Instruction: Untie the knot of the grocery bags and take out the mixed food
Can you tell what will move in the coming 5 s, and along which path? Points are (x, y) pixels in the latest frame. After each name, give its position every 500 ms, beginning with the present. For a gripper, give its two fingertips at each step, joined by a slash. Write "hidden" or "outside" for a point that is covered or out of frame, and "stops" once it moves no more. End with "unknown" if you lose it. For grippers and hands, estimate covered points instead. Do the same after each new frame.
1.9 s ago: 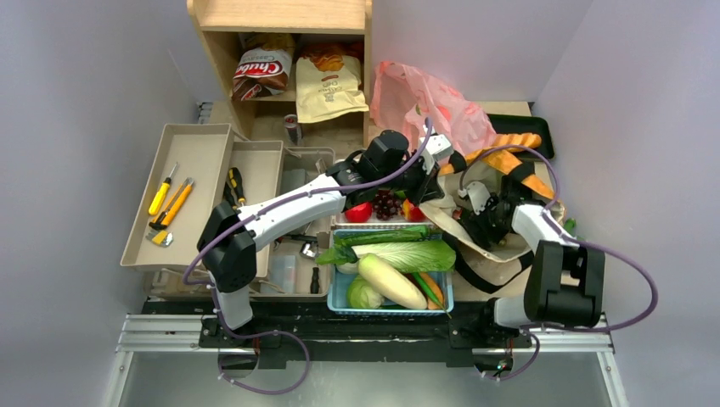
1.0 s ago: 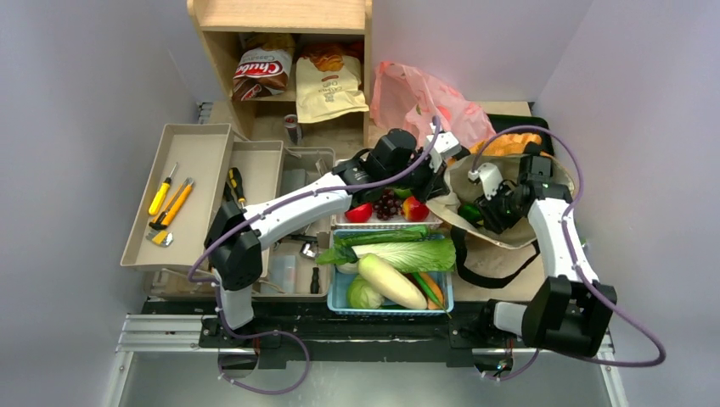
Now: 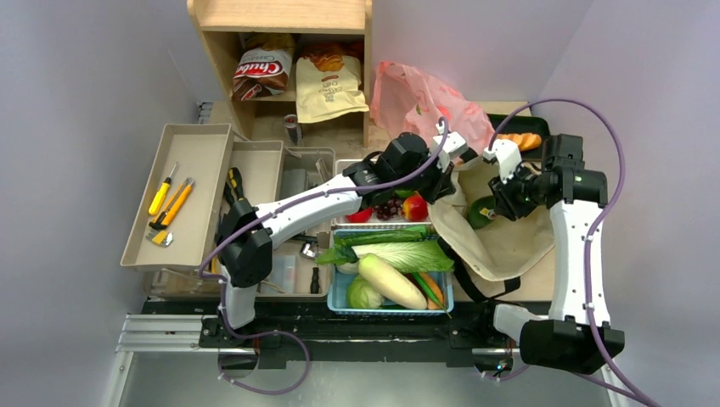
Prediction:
green glass bottle: (487, 209) (490, 201) (488, 185) (469, 151) (421, 130) (390, 131) (385, 140) (388, 143) (390, 142) stops
robot's left gripper: (454, 190)/(454, 190) (455, 193)/(461, 197) (427, 162)/(449, 175) (400, 137)/(424, 149) (331, 92)/(364, 99) (286, 86)/(322, 87) (281, 86)/(316, 87) (282, 91)/(317, 91) (282, 95)/(317, 96) (291, 99)/(323, 102) (346, 109)/(365, 123)
robot's right gripper: (497, 209)/(502, 204) (501, 201)/(507, 197) (505, 190)/(511, 185) (489, 151)/(495, 146) (435, 125)/(439, 121) (393, 128)/(398, 124) (393, 140)/(397, 137) (396, 137)/(401, 134) (398, 142)/(404, 138) (387, 132)/(406, 120) (415, 114)/(446, 93)

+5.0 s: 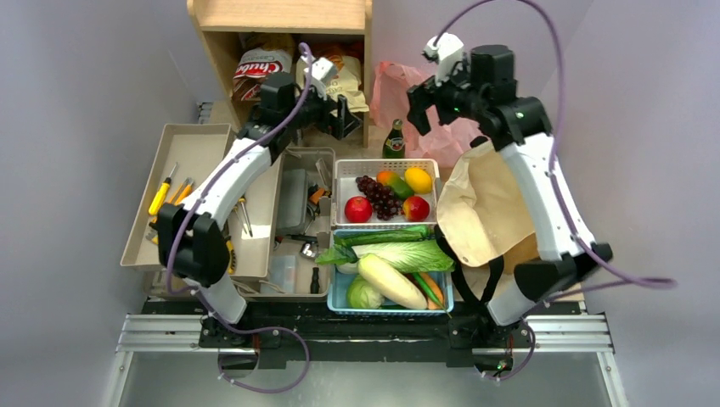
green glass bottle: (394, 142) (394, 142) (394, 142) (395, 142) (386, 142) (365, 142) (347, 141) (344, 141) (343, 141) (343, 141) hidden
robot's left gripper: (341, 108)/(361, 122) (390, 126)/(402, 144) (394, 118)/(407, 134) (401, 126)/(404, 129) (388, 129)/(392, 132) (361, 124)/(367, 127) (342, 120)/(348, 122) (335, 116)/(349, 120) (327, 123)/(346, 128) (344, 163)/(345, 164) (354, 157)/(354, 157)
robot's right gripper: (410, 116)/(440, 95) (445, 121)/(480, 102) (448, 125)/(483, 106) (448, 125)/(483, 107) (447, 129)/(481, 110) (447, 129)/(481, 111) (447, 129)/(481, 110) (445, 129)/(478, 111) (445, 130)/(478, 111) (446, 133)/(480, 114) (448, 136)/(482, 118)

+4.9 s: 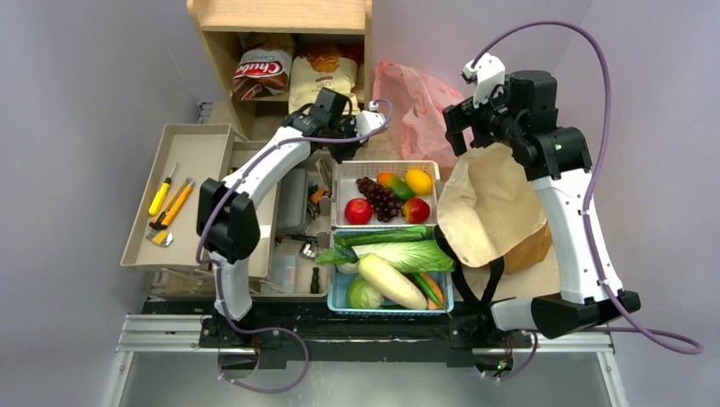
robot's left gripper: (354, 157)/(354, 157) (355, 158)/(355, 158) (353, 162)/(353, 162) (348, 159)/(348, 159) (347, 149)/(347, 149) (347, 142)/(347, 142) (360, 146)/(362, 159) (377, 140)/(384, 160) (435, 188)/(445, 208) (451, 212)/(451, 212) (489, 175)/(489, 175)
robot's right gripper: (448, 135)/(482, 116) (448, 138)/(482, 120) (448, 137)/(483, 121) (448, 137)/(483, 122) (448, 137)/(484, 123) (454, 139)/(491, 123) (492, 167)/(531, 148) (530, 184)/(572, 171) (536, 183)/(551, 179) (554, 198)/(554, 198) (547, 202)/(547, 202)

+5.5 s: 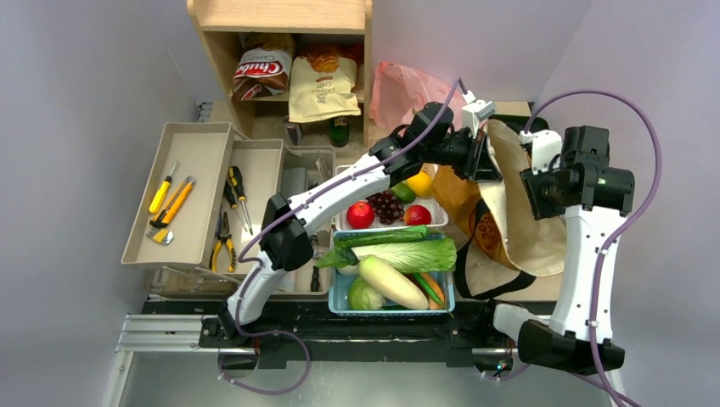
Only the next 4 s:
mustard canvas tote bag: (504, 198) (499, 183) (499, 180) (498, 175) (499, 174) (507, 194) (516, 223) (508, 209) (511, 212)
robot's left gripper: (501, 176)/(502, 177) (490, 168)/(493, 170) (494, 161)/(499, 164) (491, 160)/(503, 166) (425, 141)/(436, 165) (459, 183)/(460, 192) (446, 167)/(454, 190) (423, 152)/(436, 177) (383, 154)/(402, 174)
robot's right gripper: (534, 211)/(545, 208) (522, 178)/(560, 167) (486, 199)/(517, 190) (494, 188)/(494, 188) (505, 179)/(505, 179) (508, 175)/(508, 175) (524, 179)/(527, 179) (514, 147)/(515, 147) (511, 145)/(555, 133)

